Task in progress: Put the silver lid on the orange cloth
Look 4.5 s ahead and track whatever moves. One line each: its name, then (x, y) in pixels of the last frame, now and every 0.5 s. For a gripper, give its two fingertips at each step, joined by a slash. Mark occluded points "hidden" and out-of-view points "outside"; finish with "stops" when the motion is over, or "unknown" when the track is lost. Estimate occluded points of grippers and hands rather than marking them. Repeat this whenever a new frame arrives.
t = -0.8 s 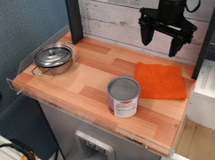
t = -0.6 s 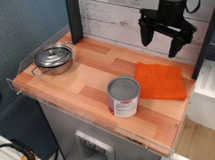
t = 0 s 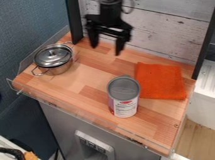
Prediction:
silver lid: (53, 56) (53, 56) (53, 56) (53, 56) (53, 56) (64, 51) (116, 54) (158, 61) (162, 77) (150, 82)
black robot gripper: (94, 48)/(117, 55) (53, 50)/(75, 55) (49, 56)/(68, 57) (46, 61)/(61, 59) (48, 58)/(55, 57) (60, 51)/(66, 50) (110, 54)/(118, 55) (152, 59)/(161, 62) (157, 75)/(165, 80) (145, 81)/(152, 84)

